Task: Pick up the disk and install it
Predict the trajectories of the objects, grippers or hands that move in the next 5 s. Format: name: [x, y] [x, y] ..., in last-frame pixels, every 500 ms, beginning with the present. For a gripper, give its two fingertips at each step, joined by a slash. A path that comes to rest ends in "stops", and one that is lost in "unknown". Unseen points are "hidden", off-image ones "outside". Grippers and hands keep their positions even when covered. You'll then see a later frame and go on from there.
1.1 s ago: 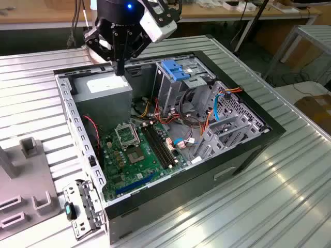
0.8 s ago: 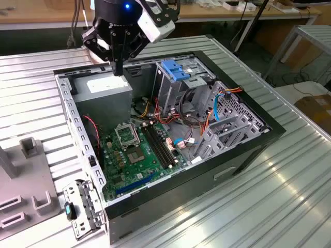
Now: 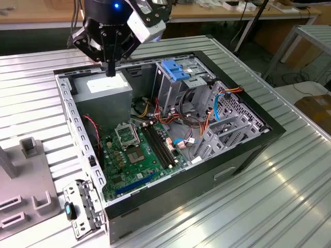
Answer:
gripper: [114, 76]/[114, 76] [102, 77]/[102, 77] [89, 79]/[89, 79] [82, 81]/[82, 81] [75, 82]/[75, 82] [65, 83]/[65, 83] [45, 87]/[45, 87] [24, 90]/[24, 90] [11, 90]/[10, 90] outside outside

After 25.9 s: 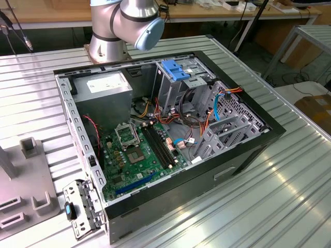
hard disk in blue caddy: hidden hidden hidden [4, 70] [11, 45] [19, 42] [27, 39] [41, 37] [58, 35] [78, 34] [94, 33]
gripper: outside outside outside outside outside outside outside [9, 9]/[12, 18] [32, 8]/[35, 17] [53, 8]/[57, 16] [77, 7]/[82, 15]

